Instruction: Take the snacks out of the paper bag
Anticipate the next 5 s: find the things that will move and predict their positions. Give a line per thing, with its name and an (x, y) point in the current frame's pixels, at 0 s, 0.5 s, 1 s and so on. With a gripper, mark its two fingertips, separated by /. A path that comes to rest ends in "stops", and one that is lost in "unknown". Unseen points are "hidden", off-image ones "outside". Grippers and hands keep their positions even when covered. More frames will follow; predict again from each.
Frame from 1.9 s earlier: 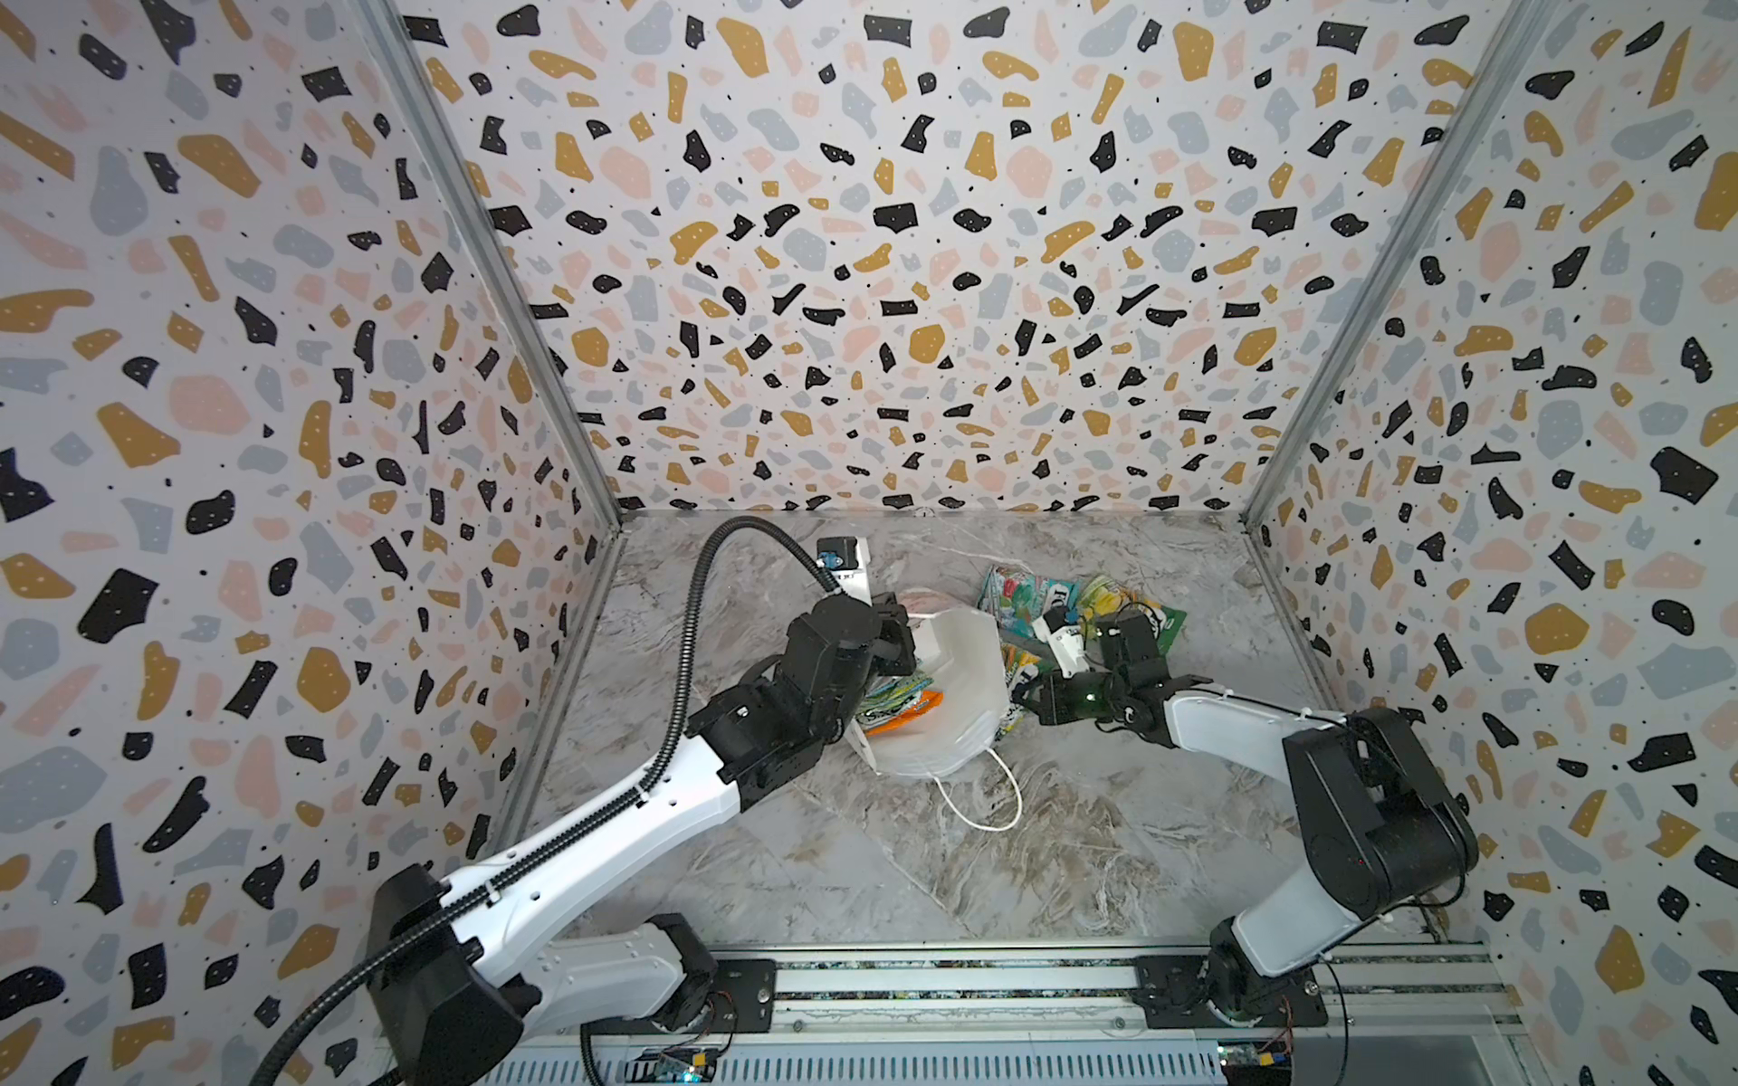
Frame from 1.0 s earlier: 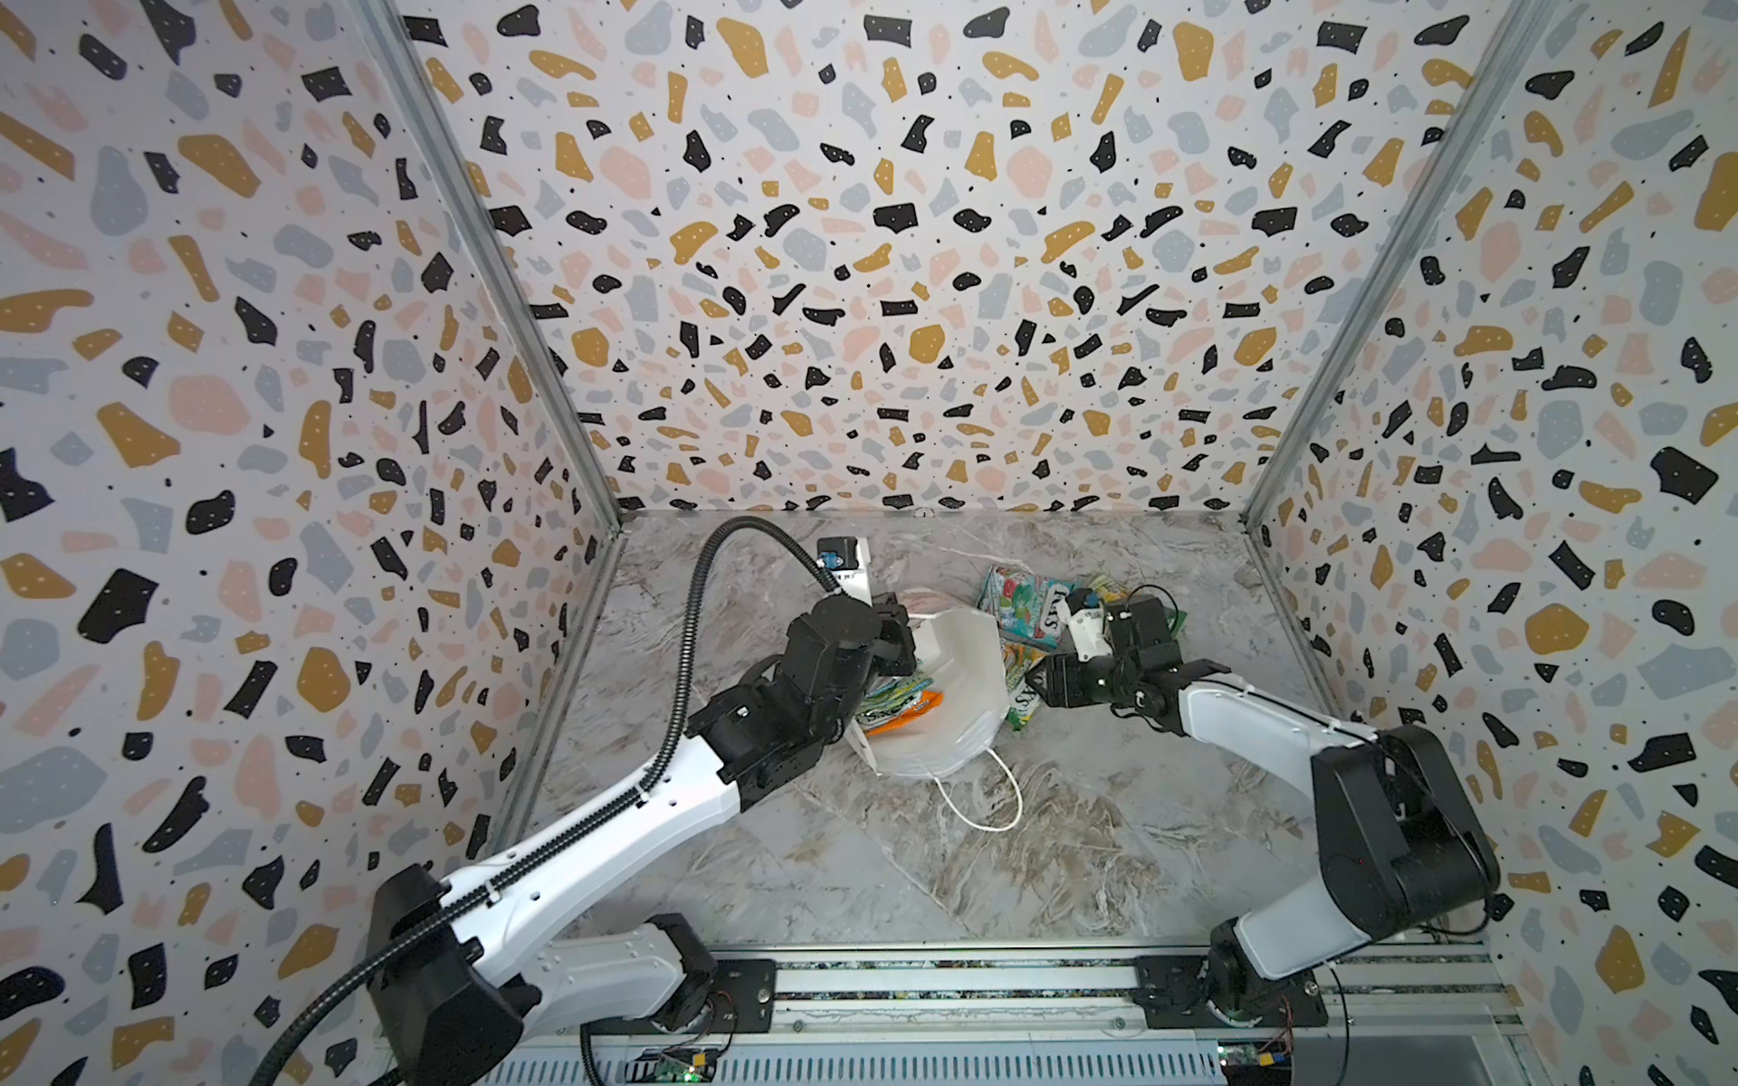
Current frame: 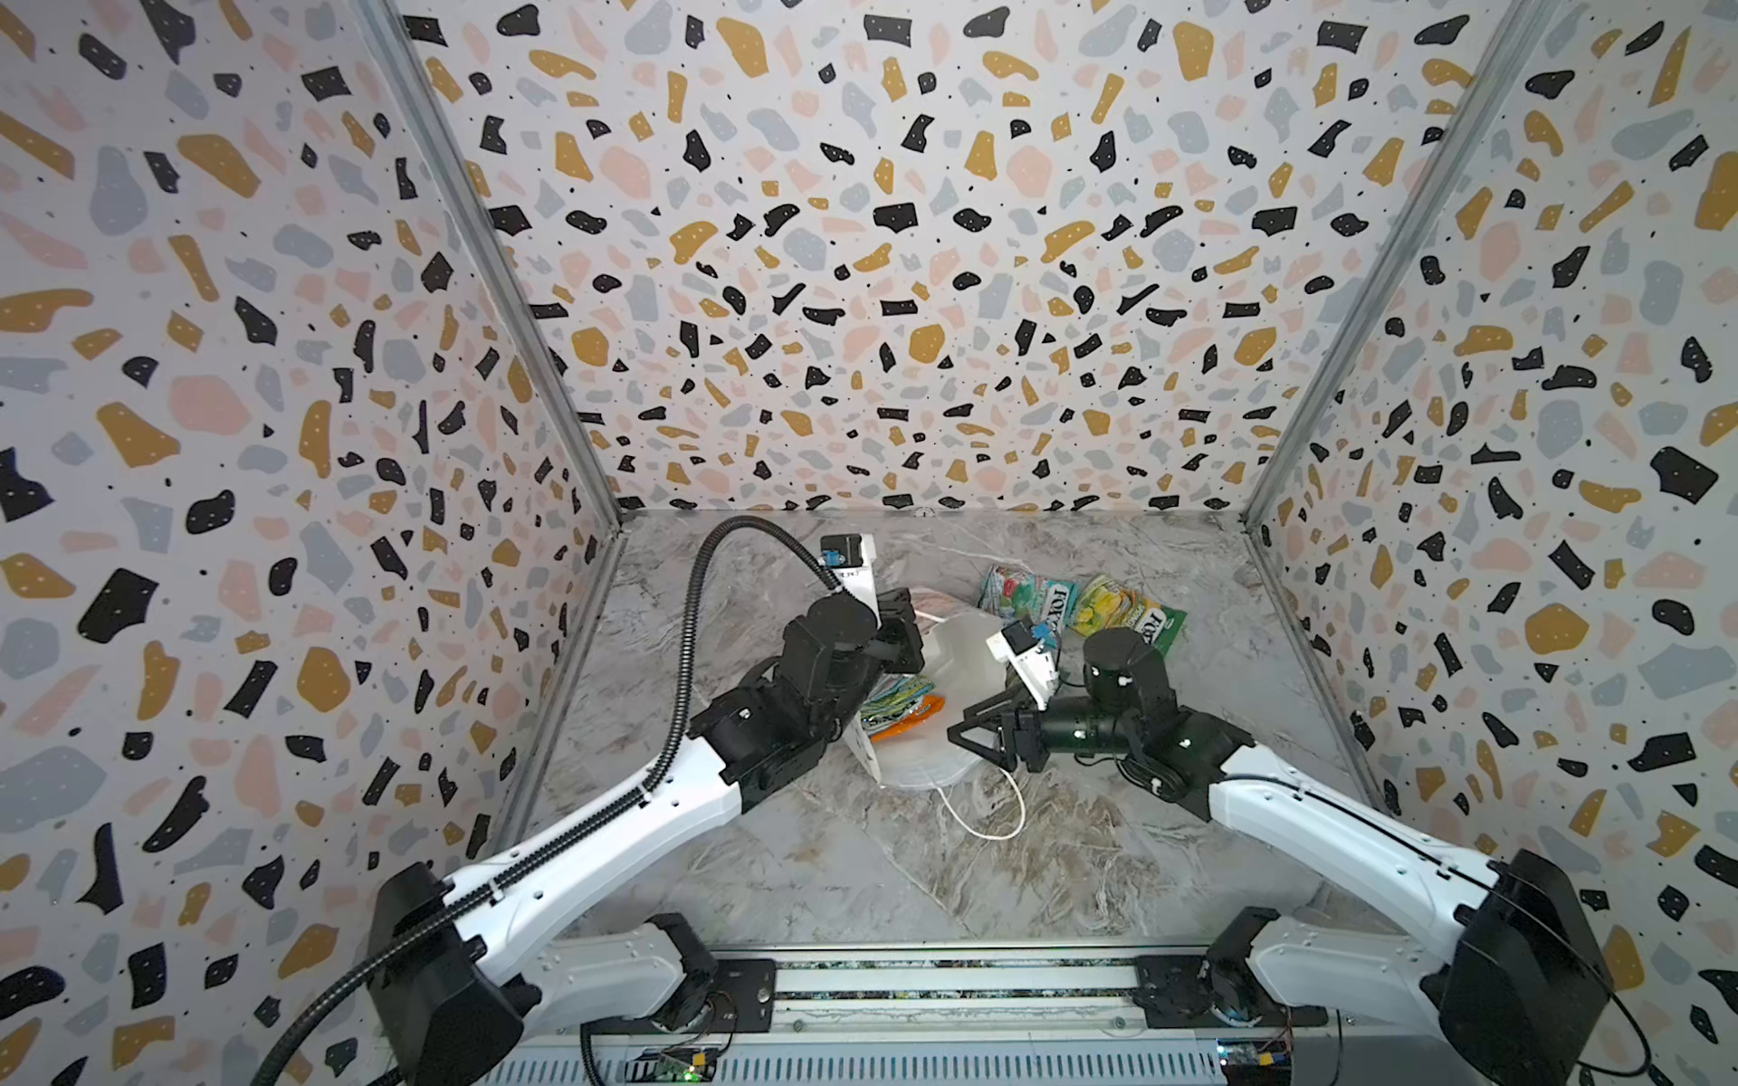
robot's left gripper: (906, 593)/(908, 593) (892, 591)/(893, 591) (889, 593)/(891, 593) (892, 593)/(893, 593) (902, 602)/(903, 602) (910, 607)/(912, 607) (911, 610)/(912, 610) (906, 610)/(908, 611) (877, 603)/(879, 603) stops
robot's right gripper: (949, 737)/(962, 721) (924, 739)/(940, 727) (908, 719)/(928, 706) (881, 732)/(900, 724) (866, 705)/(883, 707) (868, 681)/(884, 686) (862, 676)/(876, 681) (854, 673)/(855, 674) (866, 684)/(866, 684) (888, 688)/(888, 688) (920, 681)/(921, 681)

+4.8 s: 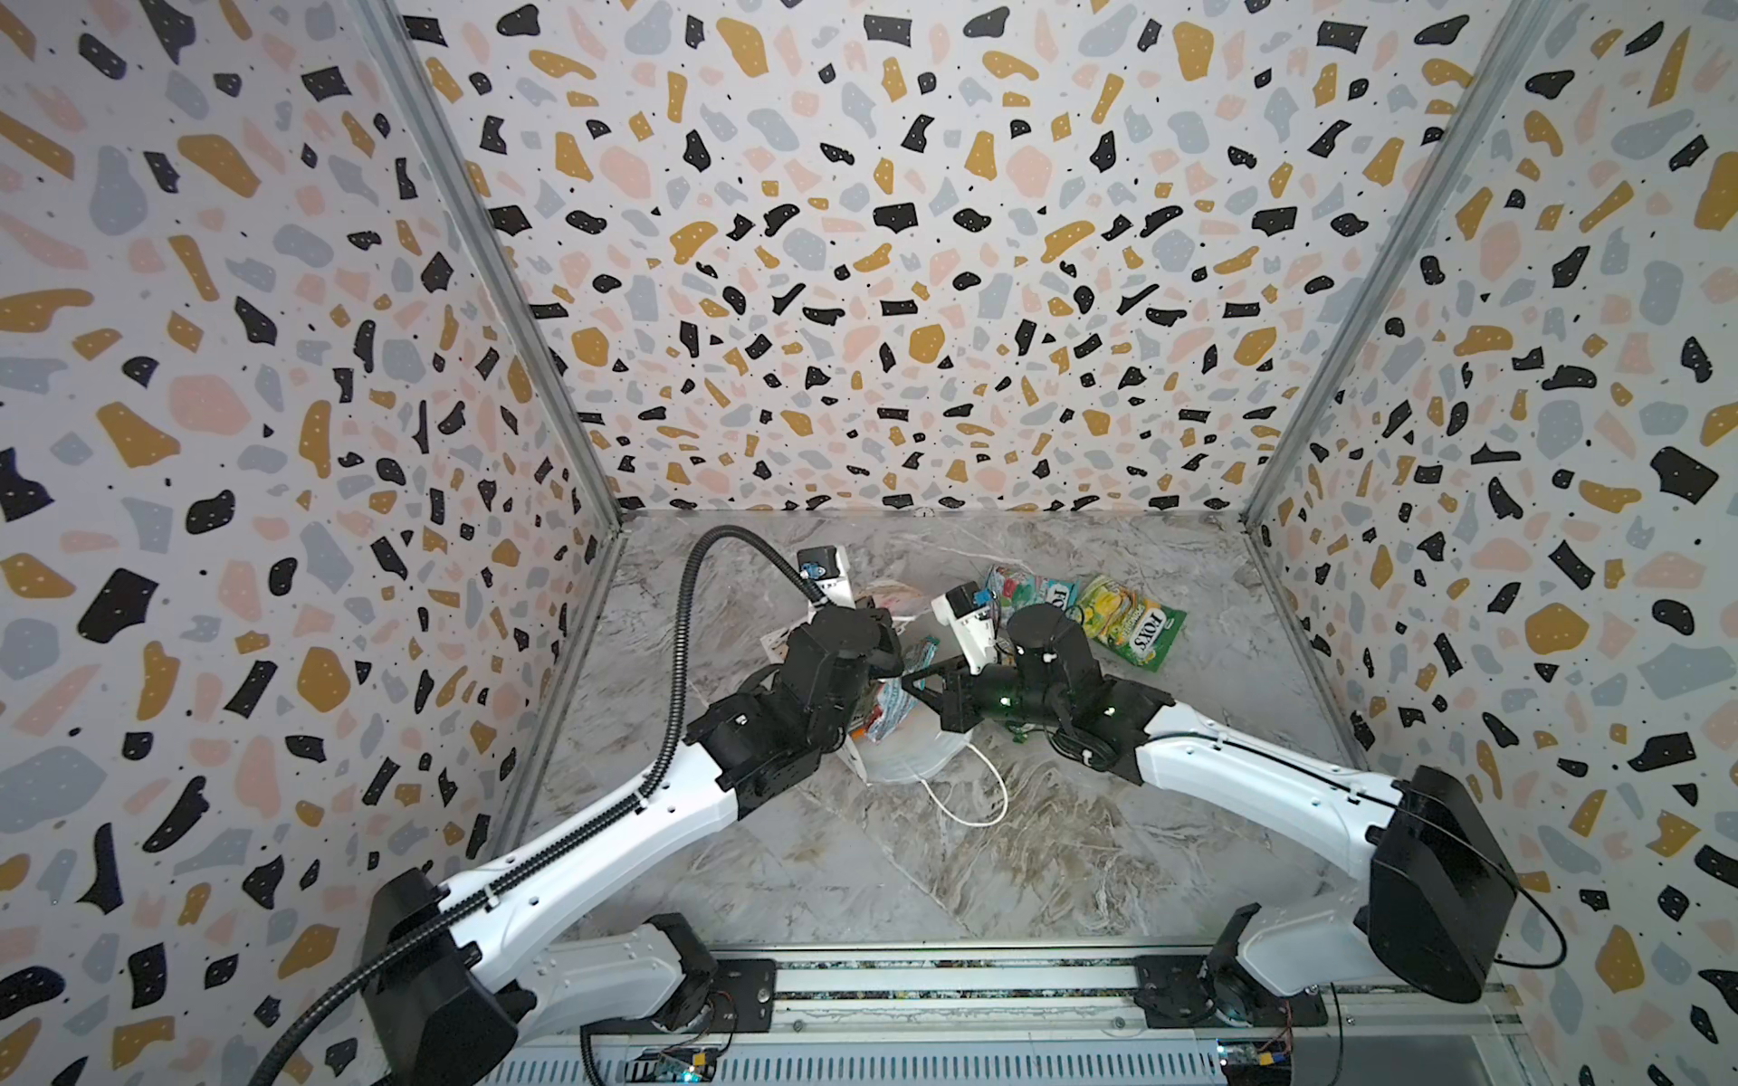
teal Fox's candy packet: (888, 706) (942, 669) (1028, 639) (1116, 671) (1083, 690) (1067, 706) (1085, 706) (1094, 709) (1105, 719) stops
robot's right gripper: (902, 684)/(903, 684) (947, 660)/(947, 659) (1040, 611)/(1041, 610) (1123, 646)/(1124, 646) (1091, 669)/(1092, 669) (1090, 684)/(1091, 684) (1111, 682)/(1120, 683) (1127, 682)/(1162, 688) (1119, 659)/(1154, 664) (1001, 696)/(1021, 688) (916, 745)/(931, 733)

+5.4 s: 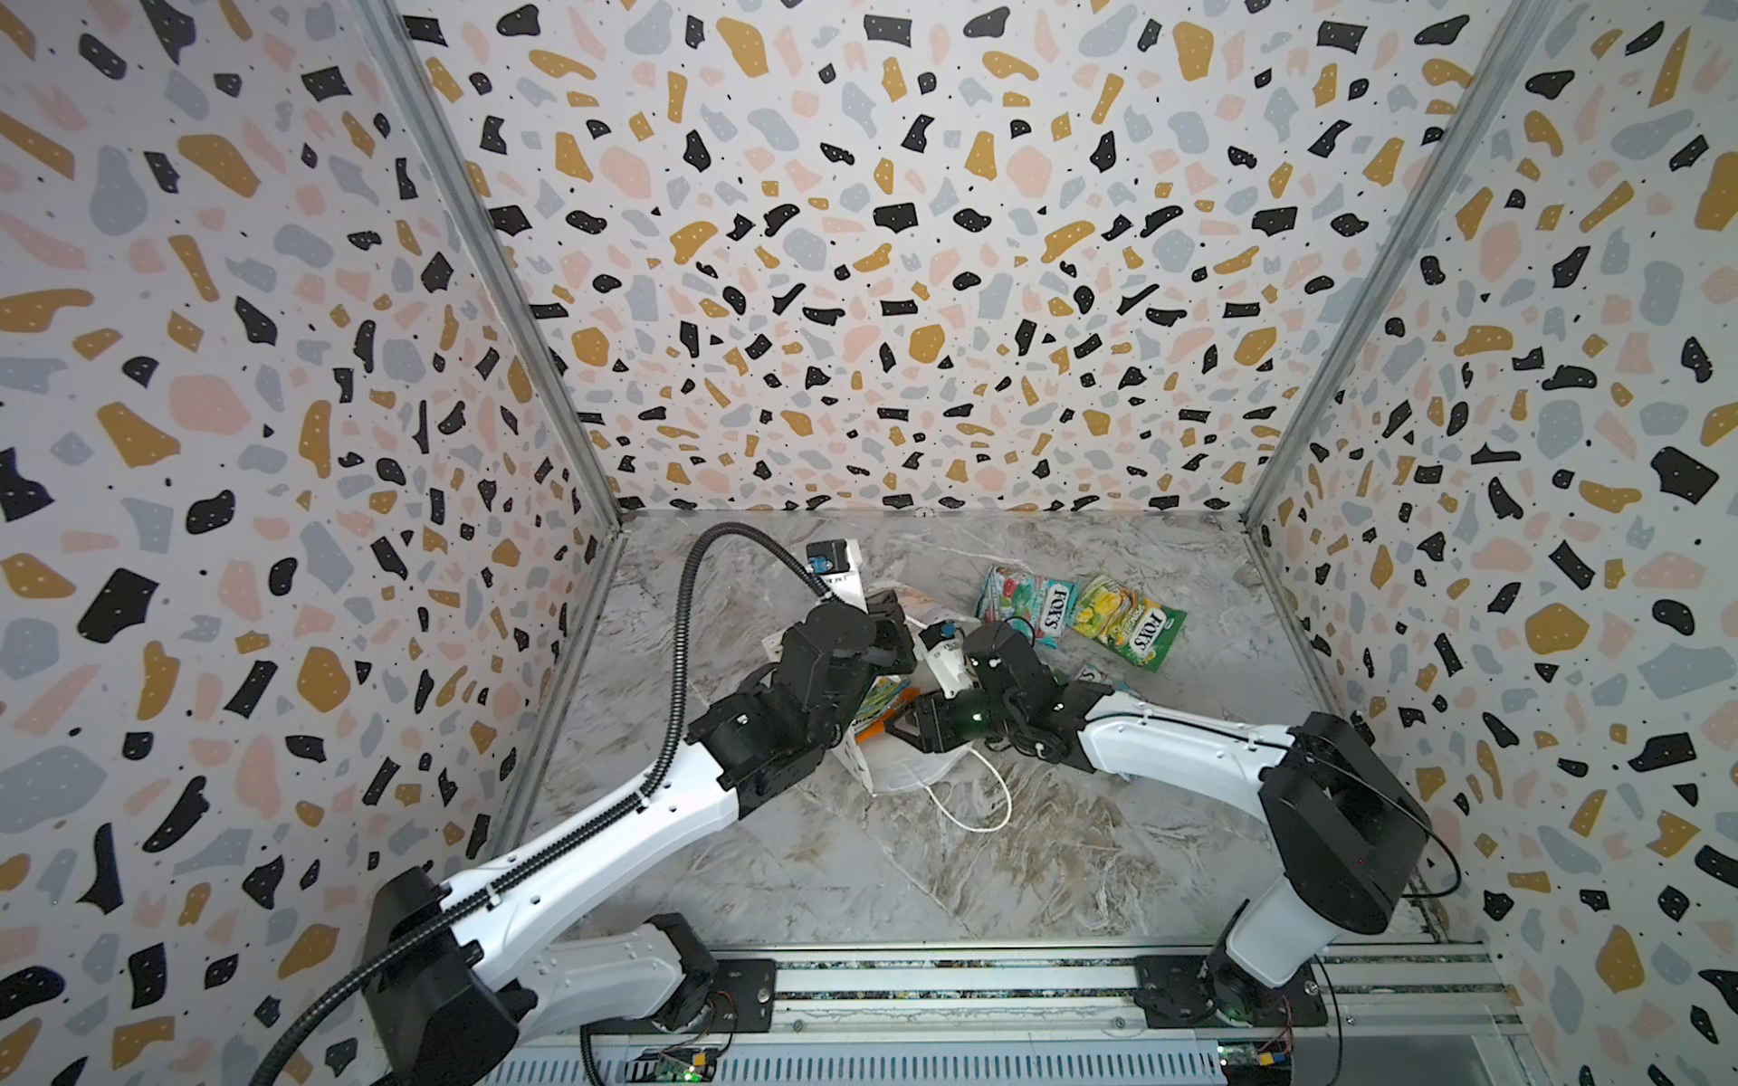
white paper bag: (888, 692) (888, 690) (888, 690) (883, 685) (880, 681) (876, 679) (872, 676) (873, 674) (872, 673) (853, 676) (847, 679)
green-yellow Fox's candy packet: (872, 700) (869, 700) (869, 700) hidden hidden hidden (877, 700) (910, 691) (942, 679) (986, 654) (1046, 671)
orange Fox's candy packet: (883, 711) (877, 714) (877, 714) (876, 713) (874, 711) hidden hidden hidden (872, 695) (858, 687) (850, 690)
robot's left gripper: (892, 595)/(894, 595) (893, 596)/(895, 596) (894, 597)/(896, 597) (899, 600)/(901, 600) (895, 605)/(897, 604) (875, 601)/(877, 601) (865, 598)/(866, 598) (865, 599)/(866, 599) (862, 600)/(863, 599) (855, 603)/(856, 602) (843, 602)/(844, 601)
robot's right gripper: (885, 724)/(903, 719) (877, 699)/(899, 699) (877, 694)/(899, 696) (869, 689)/(888, 693) (869, 692)/(871, 692) (874, 698)/(875, 698) (895, 699)/(896, 699) (924, 682)/(924, 681) (951, 675)/(951, 674) (1003, 645)/(1004, 645) (1061, 663)/(1062, 663)

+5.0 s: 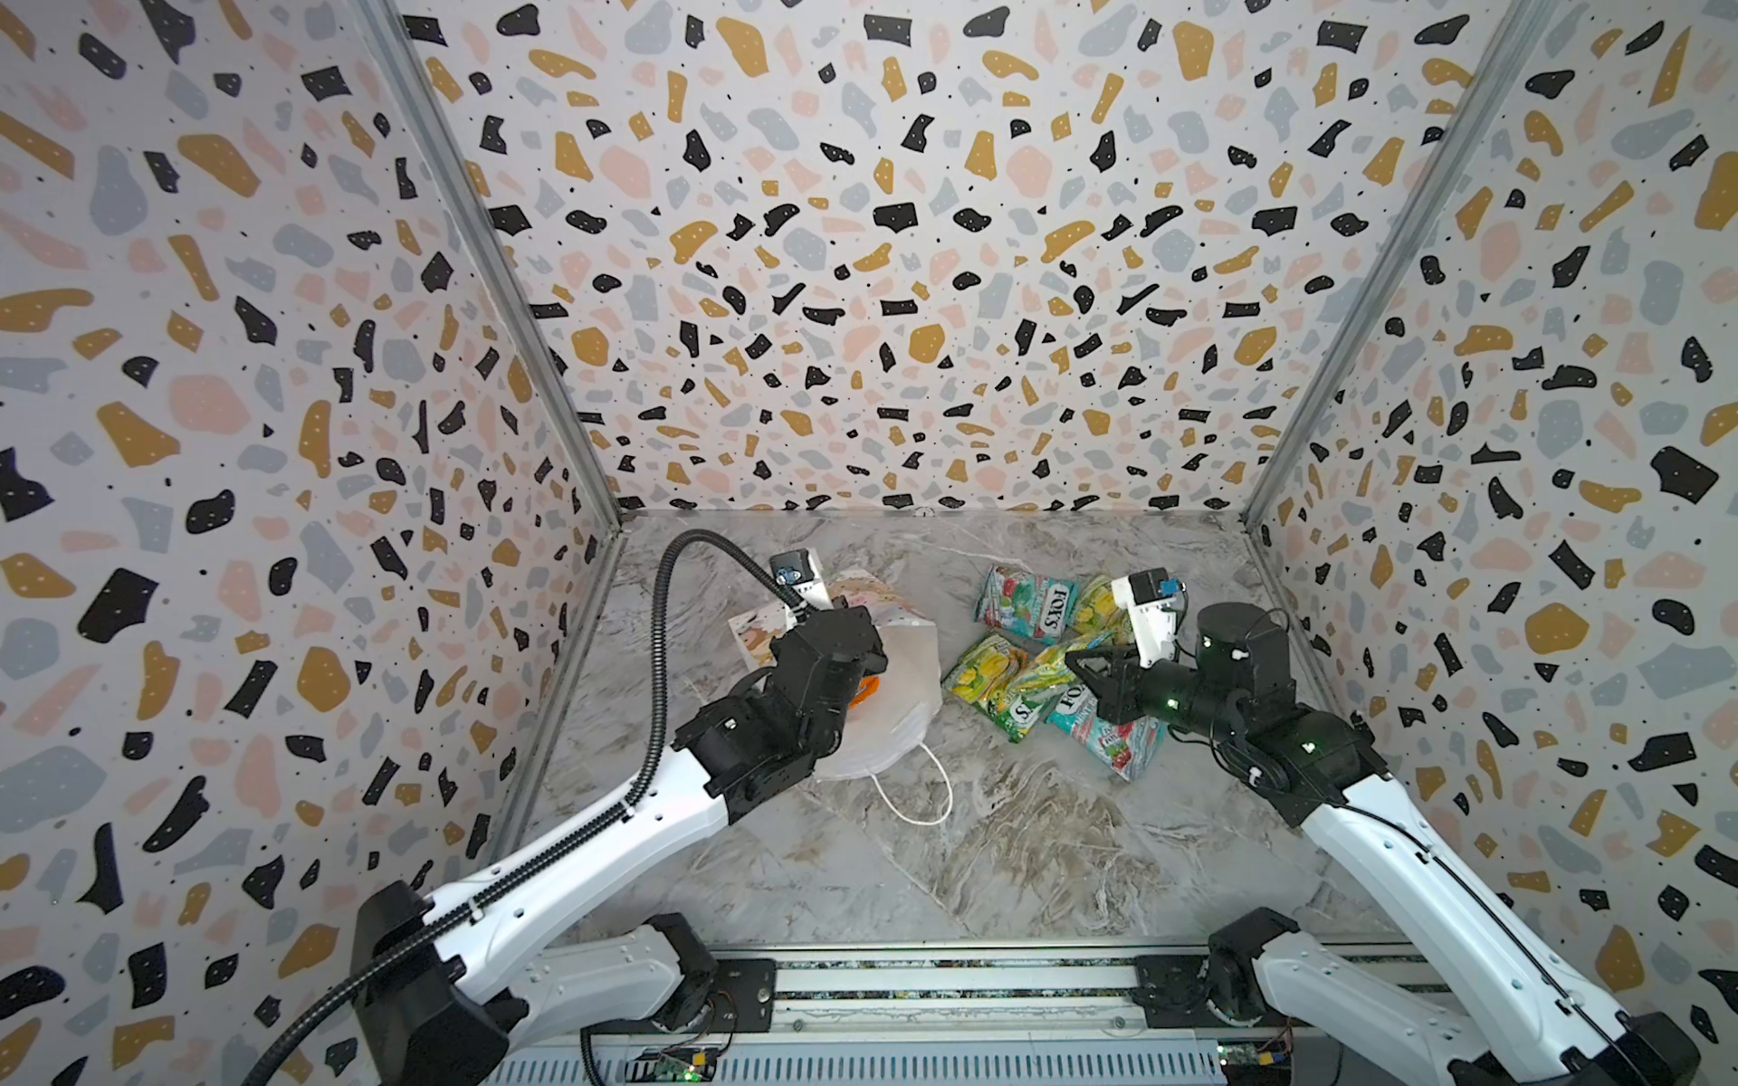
green-yellow Fox's candy packet: (1046, 671) (1025, 738) (991, 750) (953, 747) (945, 771) stops
robot's left gripper: (843, 602)/(844, 601) (839, 602)/(840, 602) (838, 603)/(839, 602) (834, 604)/(835, 603) (834, 604)/(836, 603) (836, 604)/(837, 604) (839, 605)/(840, 605) (854, 601)/(856, 601) (886, 590)/(888, 590) (900, 583)/(901, 582) (907, 584)/(908, 583)
robot's right gripper: (1061, 663)/(1062, 663) (1038, 734)/(1038, 733) (988, 761)/(989, 761) (961, 748)/(961, 748) (976, 772)/(976, 771) (982, 780)/(982, 780) (982, 780)/(1001, 770) (980, 749)/(1000, 733) (907, 755)/(921, 741) (873, 736)/(890, 731) (862, 704)/(883, 706)

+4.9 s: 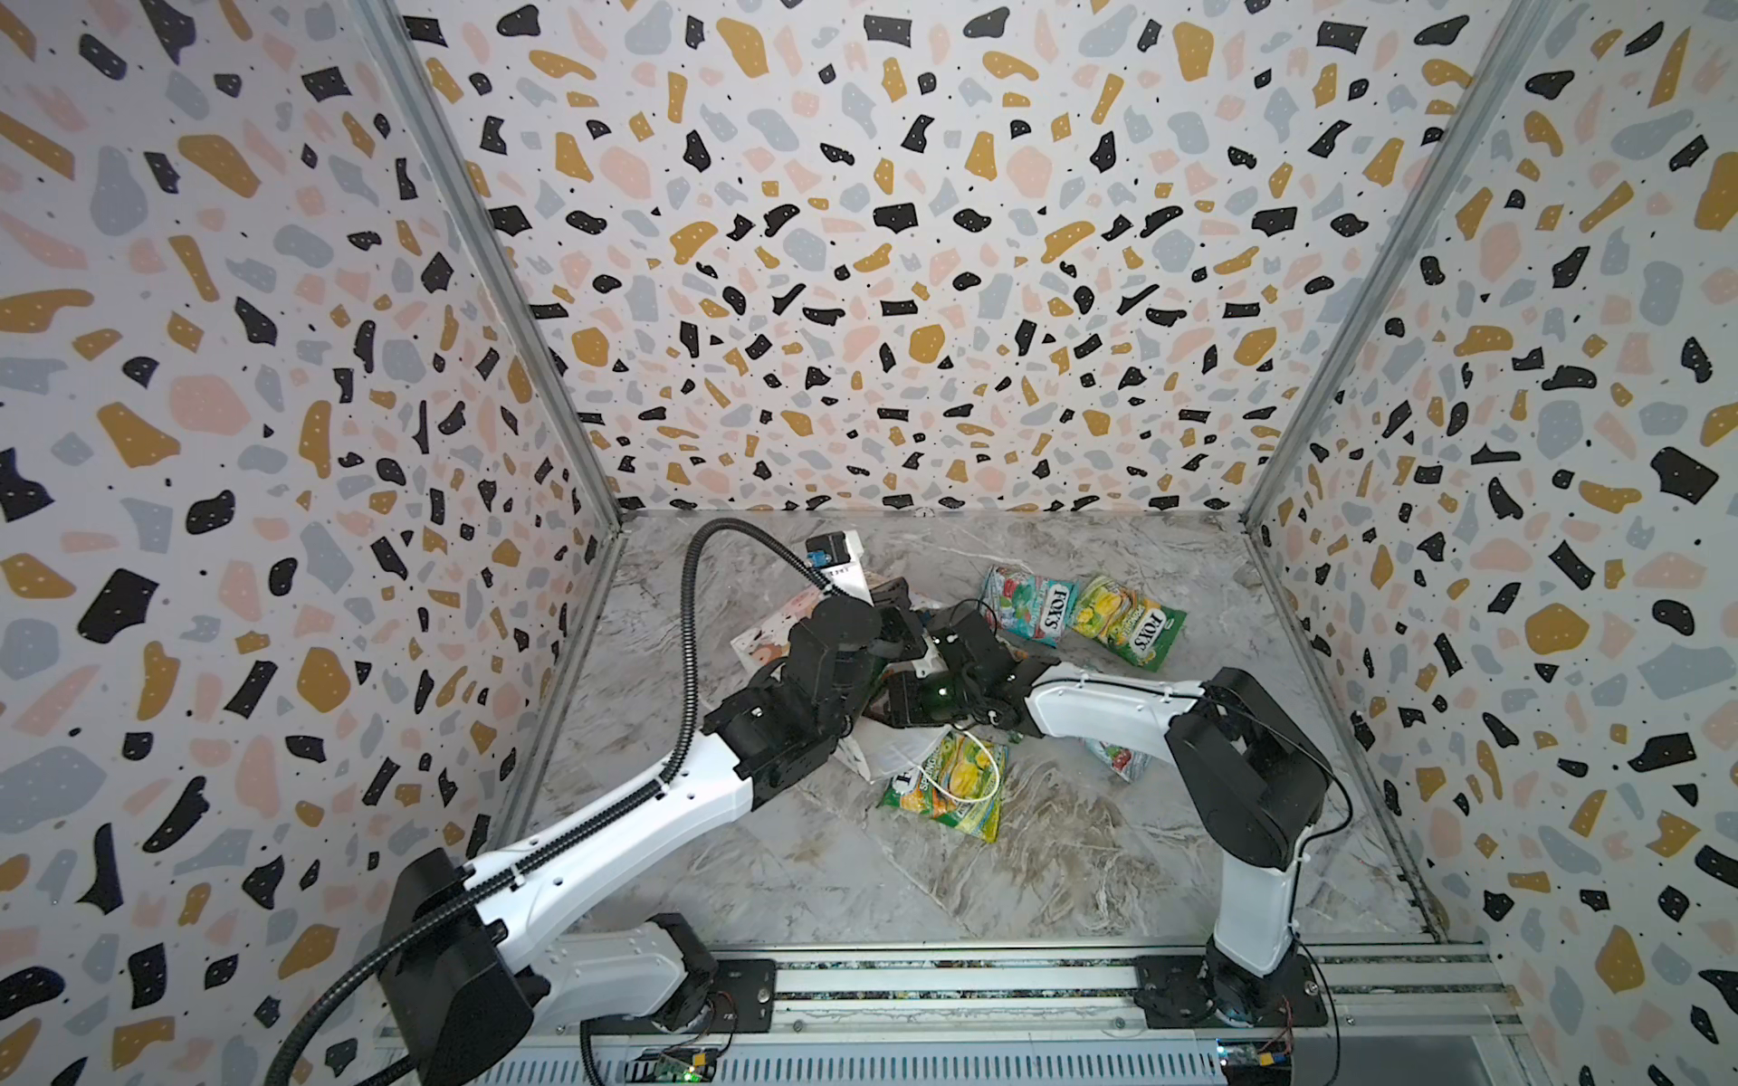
orange Fox's candy packet: (866, 690) (866, 690) (868, 690) (872, 692) (880, 696) (890, 694) (915, 681) (979, 660) (1033, 702) (1075, 760) (1064, 772)
robot's left gripper: (906, 583)/(907, 583) (911, 582)/(912, 582) (913, 584)/(914, 583) (892, 585)/(894, 585) (875, 586)/(876, 585) stops
robot's right gripper: (862, 708)/(881, 709) (860, 695)/(884, 700) (860, 681)/(872, 686) (872, 698)/(872, 698) (875, 689)/(876, 689) (886, 679)/(887, 679) (908, 674)/(909, 674) (980, 649)/(981, 649) (1067, 679)/(1068, 679) (1072, 748)/(1072, 748) (1064, 765)/(1064, 765)

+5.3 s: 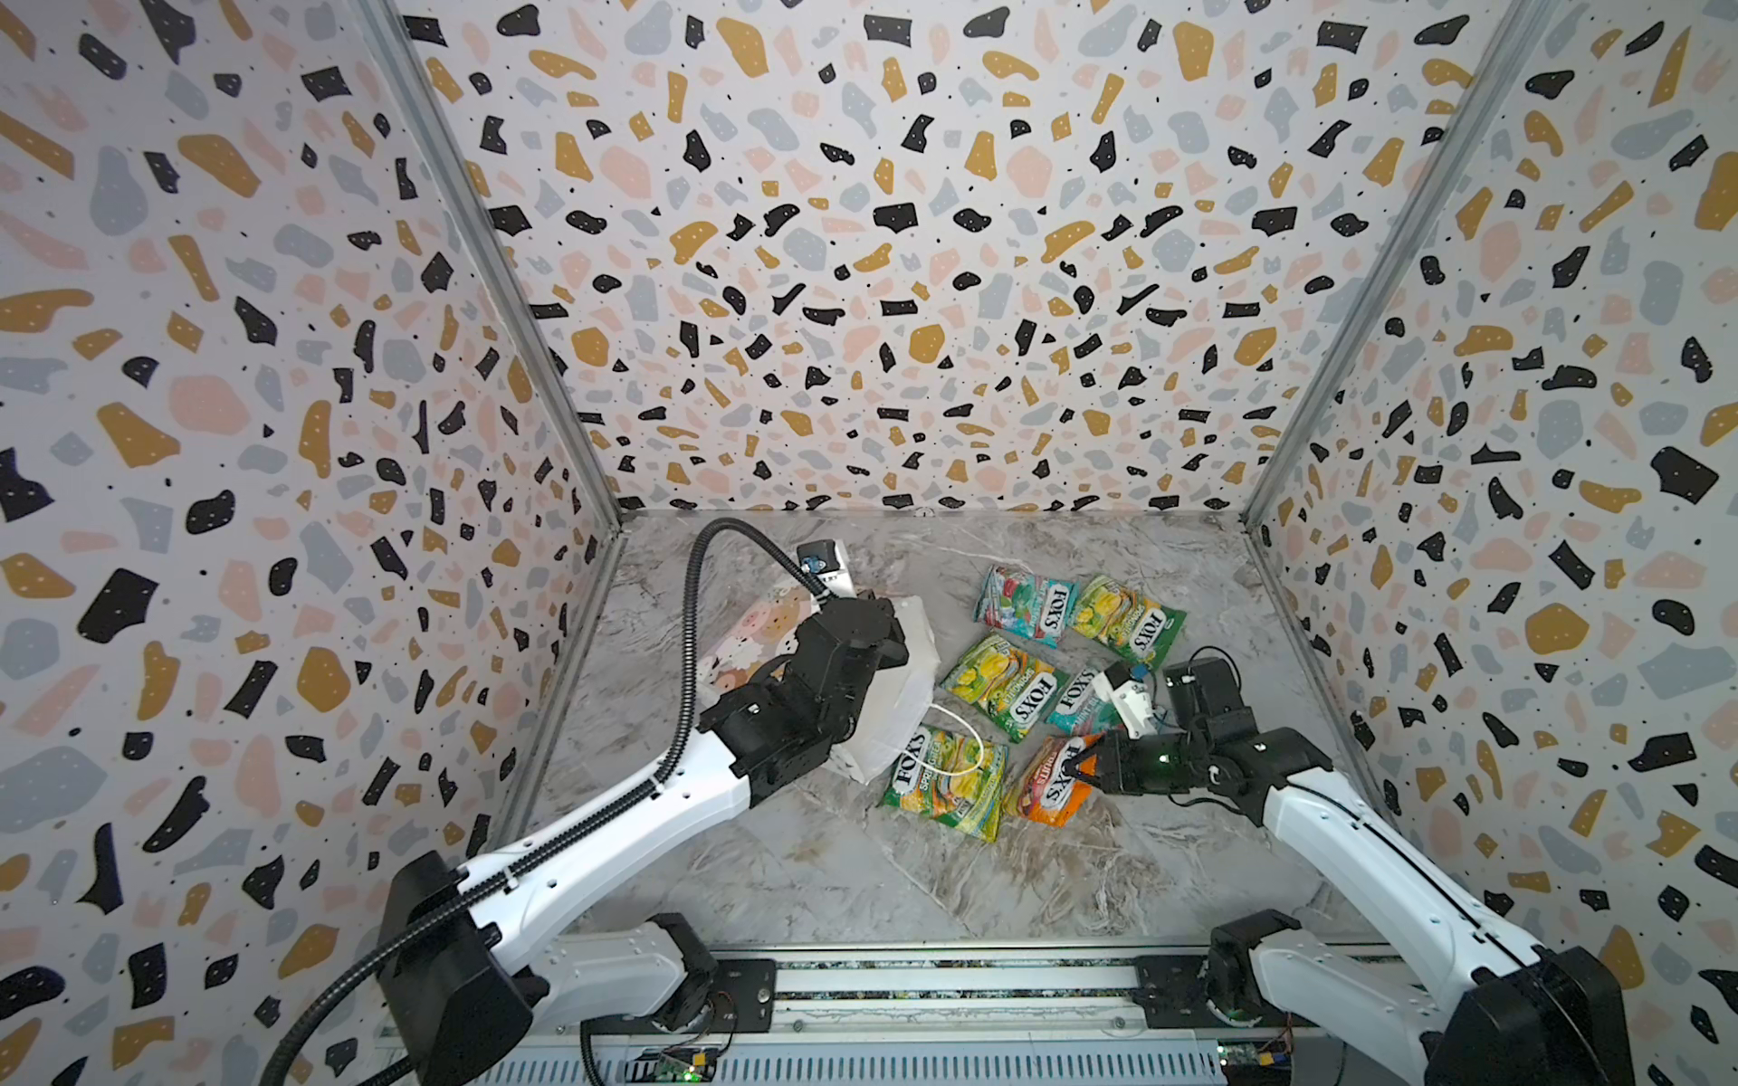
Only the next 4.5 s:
white paper bag: (828, 676) (828, 676) (828, 676) (837, 680) (853, 690) (860, 684) (876, 663) (883, 633) (882, 620) (872, 614)
robot's left gripper: (872, 596)/(874, 596) (872, 595)/(874, 595) (872, 595)/(874, 595) (881, 588)/(882, 588) (882, 584)/(884, 584) (882, 583)/(884, 582) (873, 575)/(875, 575) (860, 564)/(862, 564) (842, 544)/(851, 543) (808, 526)/(873, 518)
robot's right gripper: (1061, 768)/(1064, 768) (1062, 767)/(1090, 770) (1093, 735)/(1132, 738) (1070, 737)/(1104, 738) (998, 759)/(1020, 755) (989, 753)/(989, 753) (1003, 691)/(1004, 691) (1012, 643)/(1013, 643) (974, 593)/(991, 596) (950, 556)/(973, 561)

